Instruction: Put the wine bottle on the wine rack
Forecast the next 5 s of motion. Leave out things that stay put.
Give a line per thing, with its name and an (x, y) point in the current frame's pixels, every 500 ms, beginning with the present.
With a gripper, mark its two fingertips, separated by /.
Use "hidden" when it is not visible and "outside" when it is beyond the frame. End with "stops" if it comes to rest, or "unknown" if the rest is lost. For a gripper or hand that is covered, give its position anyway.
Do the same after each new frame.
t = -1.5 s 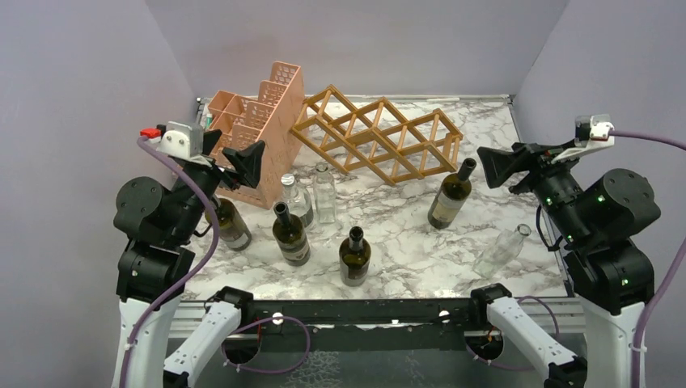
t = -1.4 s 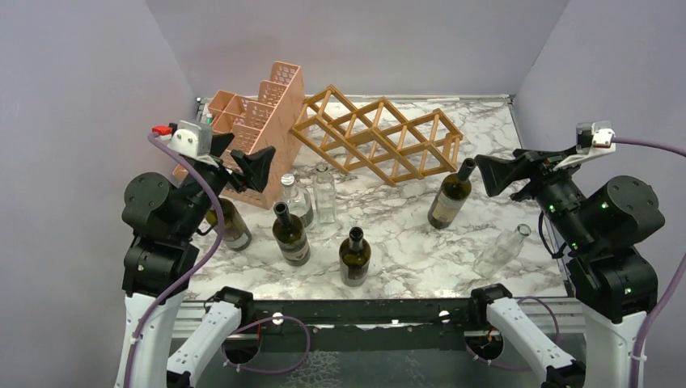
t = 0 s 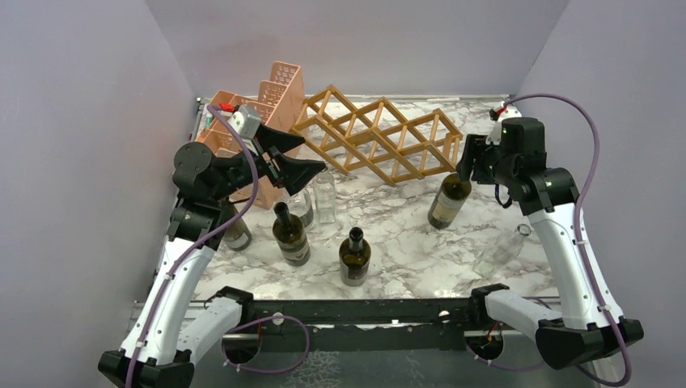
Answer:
green wine bottle with white label: (450, 198) (441, 190) (431, 182) (425, 176) (427, 174) (430, 173) (426, 170) (423, 160) (426, 159) (428, 161) (435, 157)
robot's left gripper: (305, 138)/(324, 161) (321, 142)/(337, 167) (372, 155)/(386, 181) (401, 164)/(415, 194) (410, 165)/(420, 197) (420, 166)/(425, 194) (418, 155)/(420, 185) (423, 137)/(417, 163) (434, 139)/(423, 161) (438, 144)/(426, 163) (444, 137)/(432, 162)
robot's right gripper: (459, 167)/(482, 168) (462, 169)/(472, 169) (457, 168)/(467, 167) (452, 156)/(460, 155) (458, 155)/(466, 153) (460, 157)/(468, 155) (461, 173)/(488, 163) (451, 195)/(474, 188) (442, 208)/(460, 203) (438, 213)/(445, 211) (442, 209)/(450, 207)

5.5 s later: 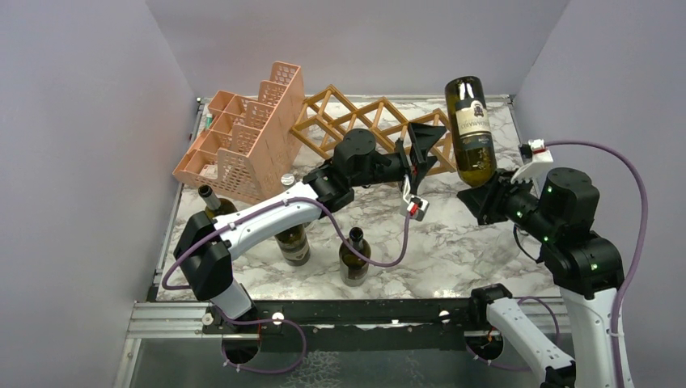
green wine bottle with white label: (472, 137) (454, 145) (419, 170) (415, 180) (423, 177) (418, 181) (416, 181) (416, 172) (414, 159) (410, 151) (406, 144)
wooden lattice wine rack: (376, 136) (376, 136) (376, 136) (377, 135) (382, 130) (383, 129) (383, 128) (384, 126) (384, 123) (381, 121) (378, 119)
robot's left gripper: (446, 130)/(437, 158) (420, 91)/(434, 134) (357, 98)/(392, 123) (321, 123)/(358, 138) (320, 127)/(358, 143) (320, 129)/(358, 144) (319, 128)/(357, 143) stops
robot's right gripper: (461, 191)/(469, 191) (447, 197)/(455, 196) (426, 218)/(432, 217) (425, 224)/(431, 224) (429, 218)/(436, 219) (426, 222)/(434, 222) (423, 219)/(431, 220) (419, 208)/(426, 210) (413, 195)/(420, 196) (407, 184)/(414, 185) (405, 178)/(412, 179)

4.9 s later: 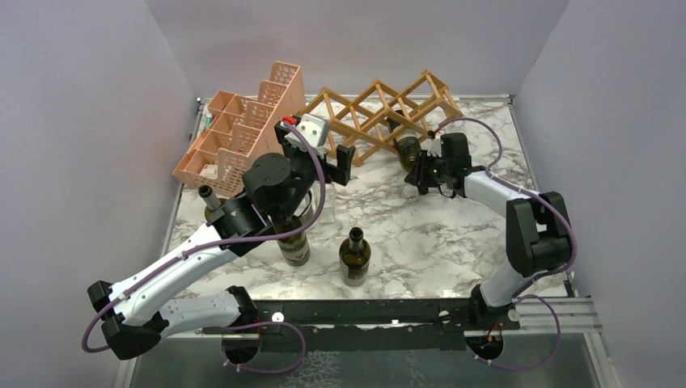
green wine bottle with white label: (406, 145) (410, 140) (415, 136) (417, 134) stops
green wine bottle with tan label: (355, 259) (355, 259) (355, 259) (355, 259) (355, 259) (355, 259) (355, 259) (355, 259) (355, 259) (356, 266) (380, 241)
wooden lattice wine rack: (378, 119) (385, 117) (392, 116) stops
robot's left gripper: (315, 131)/(353, 146) (315, 131)/(353, 146) (315, 131)/(353, 146) (313, 131)/(352, 146) (313, 131)/(351, 147) (312, 131)/(350, 147) (307, 130)/(346, 146) (301, 132)/(340, 148) (300, 133)/(338, 148) (306, 140)/(344, 157) (344, 171)/(369, 200)
robot's right gripper: (405, 180)/(412, 180) (403, 171)/(410, 171) (410, 166)/(418, 167) (413, 164)/(421, 165) (405, 153)/(423, 158) (416, 145)/(438, 149) (388, 186)/(403, 175) (351, 229)/(357, 208) (345, 242)/(346, 224) (348, 245)/(347, 234) (377, 219)/(382, 211)

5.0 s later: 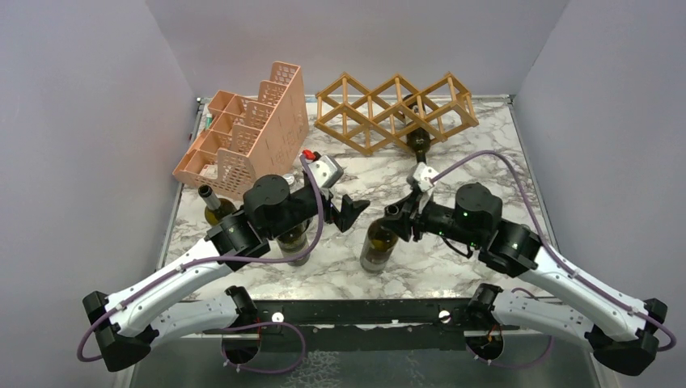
green wine bottle with tan label: (381, 241) (401, 233) (399, 226) (399, 220) (399, 207) (396, 194) (394, 189) (391, 184) (391, 185) (402, 176) (425, 159)
robot's left gripper: (345, 172)/(370, 201) (374, 206)/(387, 237) (393, 214)/(401, 247) (401, 215)/(408, 243) (392, 192)/(402, 222) (400, 166)/(401, 192) (405, 167)/(397, 185) (406, 171)/(397, 187) (404, 172)/(394, 189) (404, 163)/(396, 185) (388, 138)/(399, 173)
robot's right gripper: (378, 219)/(383, 210) (415, 198)/(423, 194) (412, 191)/(420, 186) (415, 192)/(421, 184) (430, 197)/(446, 176) (430, 204)/(451, 192) (425, 222)/(446, 212) (412, 238)/(428, 230) (408, 236)/(417, 232) (418, 225)/(427, 221) (429, 212)/(439, 210)

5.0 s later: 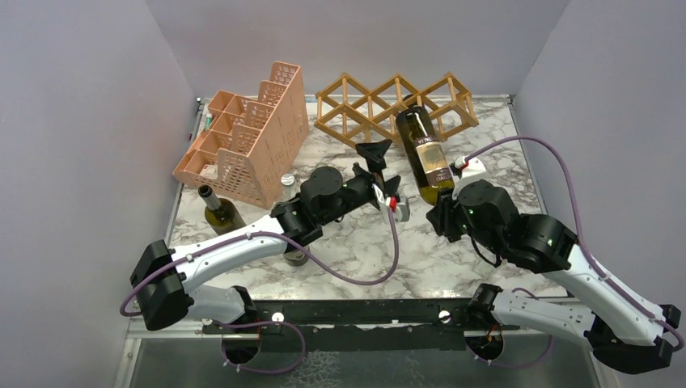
green wine bottle with tan label: (426, 159) (412, 171) (382, 183) (380, 183) (374, 169) (371, 164) (368, 158) (368, 153) (373, 149) (377, 145) (378, 140)
robot's left gripper: (391, 141)/(399, 175) (346, 127)/(379, 158) (323, 137)/(360, 154) (327, 141)/(363, 159) (322, 138)/(359, 159) (321, 140)/(358, 163) (316, 139)/(353, 162) (319, 140)/(355, 163) stops
robot's right gripper: (429, 213)/(439, 210) (418, 222)/(428, 219) (386, 228)/(394, 226) (384, 225)/(393, 225) (374, 210)/(383, 210) (368, 204)/(377, 204) (368, 197)/(376, 197) (363, 185)/(371, 186) (366, 185)/(374, 187) (376, 185)/(384, 186) (376, 174)/(384, 174)

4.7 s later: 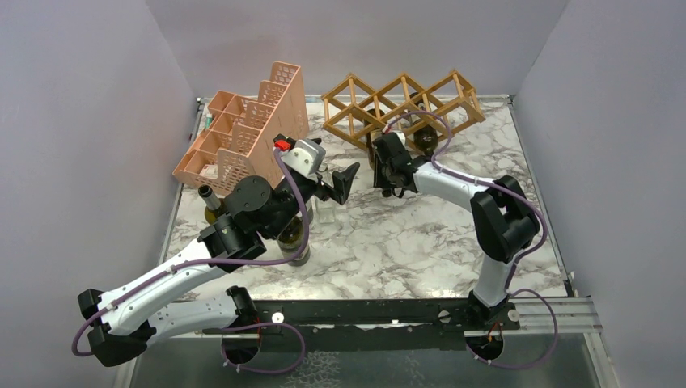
clear glass bottle: (501, 252) (501, 252) (501, 252) (501, 252) (501, 252) (501, 252) (501, 252) (498, 251) (493, 250) (483, 244) (464, 228)
robot's left gripper: (323, 139)/(359, 163) (324, 140)/(360, 163) (324, 140)/(360, 163) (323, 139)/(358, 163) (320, 137)/(356, 161) (328, 139)/(363, 165) (330, 141)/(364, 167) (334, 142)/(368, 168) (337, 142)/(370, 169) (347, 144)/(379, 172) (400, 175)/(418, 207)
robot's right gripper: (377, 181)/(385, 181) (375, 171)/(383, 171) (371, 165)/(381, 165) (365, 153)/(384, 153) (387, 148)/(409, 148) (468, 161)/(496, 168) (513, 187)/(538, 205) (519, 202)/(540, 221) (521, 212)/(529, 220) (511, 204)/(520, 210) (480, 180)/(489, 184)

